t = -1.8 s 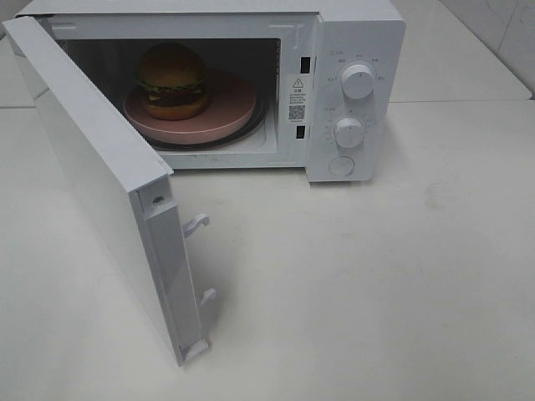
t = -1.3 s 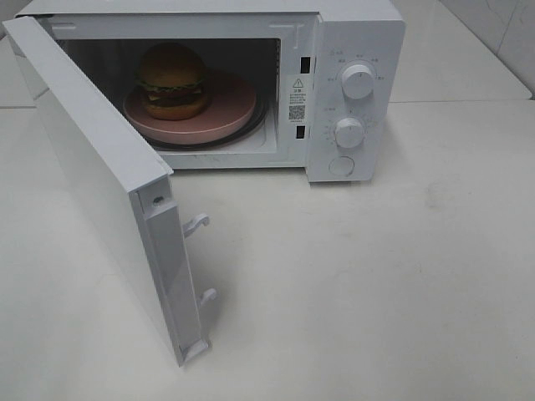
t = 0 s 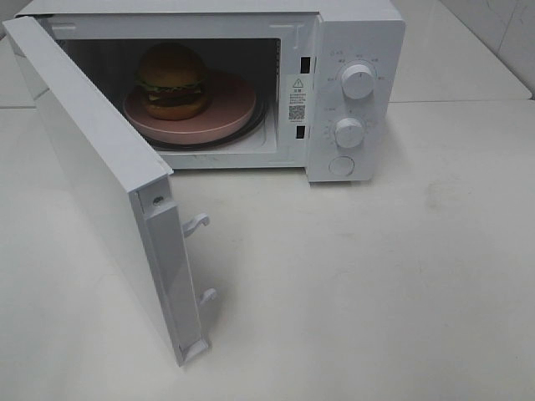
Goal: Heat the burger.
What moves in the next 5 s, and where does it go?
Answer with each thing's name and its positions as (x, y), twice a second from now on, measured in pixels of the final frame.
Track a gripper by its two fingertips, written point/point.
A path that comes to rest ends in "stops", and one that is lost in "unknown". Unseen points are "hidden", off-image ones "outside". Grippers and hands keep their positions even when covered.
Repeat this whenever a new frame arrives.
white microwave door: (110, 185) (110, 185) (110, 185) (110, 185) (110, 185) (110, 185) (110, 185) (110, 185) (115, 183) (141, 160) (164, 135)
left gripper: outside outside outside outside outside outside outside outside (53, 121)/(57, 129) (95, 130)/(98, 139) (136, 113)/(139, 121)

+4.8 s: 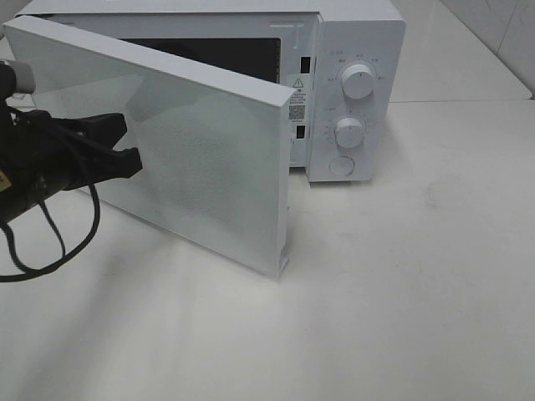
white microwave door: (162, 140) (166, 128) (171, 115) (175, 103) stops
left gripper: (122, 119)/(125, 127) (157, 105)/(161, 112) (191, 92)/(196, 97) (226, 79)/(231, 83) (238, 76)/(243, 80) (215, 119)/(220, 124) (168, 185)/(168, 192) (105, 236)/(100, 244) outside outside outside

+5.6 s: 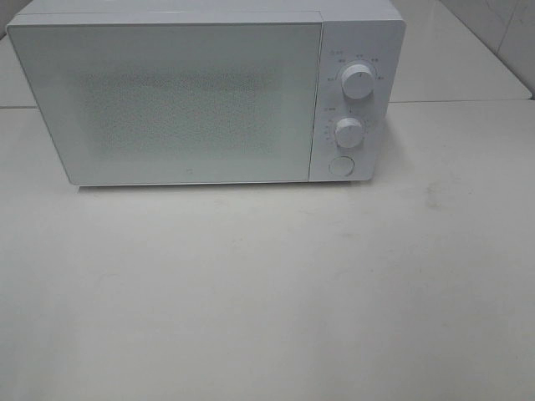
right gripper: outside outside outside outside outside outside outside (474, 114)/(478, 105) (452, 122)/(457, 113) (416, 133)/(421, 127) (383, 145)/(389, 140)

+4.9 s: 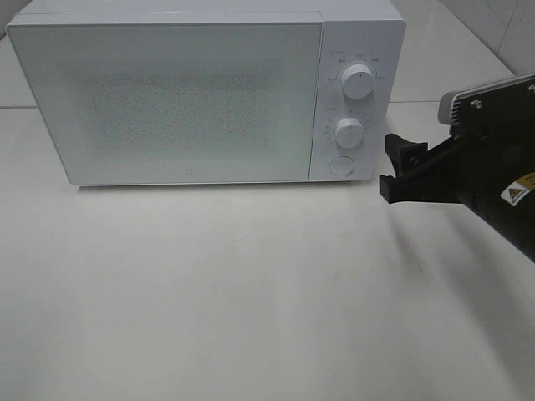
right gripper: (387, 143)/(393, 138) (366, 151)/(372, 149) (342, 150)/(364, 149) (324, 134)/(370, 134) (327, 132)/(372, 132) (329, 129)/(372, 130) (332, 129)/(367, 130) (334, 129)/(364, 129) (334, 127)/(363, 132) (338, 123)/(361, 138) (343, 120)/(356, 142)

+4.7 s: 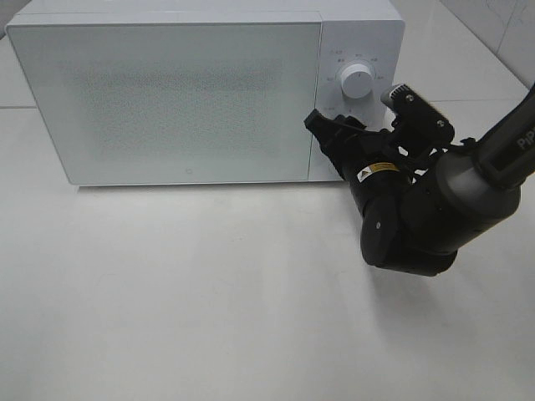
right gripper: (339, 121)/(359, 140) (346, 119)/(354, 143) (348, 118)/(351, 143) (349, 118)/(348, 144) (350, 118)/(345, 145) (351, 117)/(344, 146) (350, 114)/(344, 151) (345, 110)/(345, 150) (336, 124)/(343, 143) (345, 181)/(358, 159) (365, 227)/(367, 215)

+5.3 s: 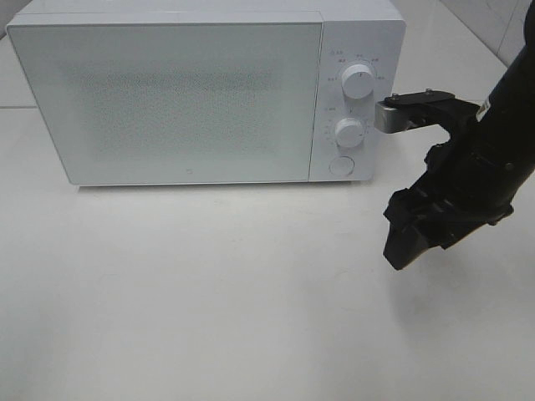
right gripper: (396, 267)/(387, 255) (447, 205)/(437, 191) outside outside outside outside outside outside (486, 89)/(488, 78) (469, 109)/(473, 99) (431, 139)/(437, 131)

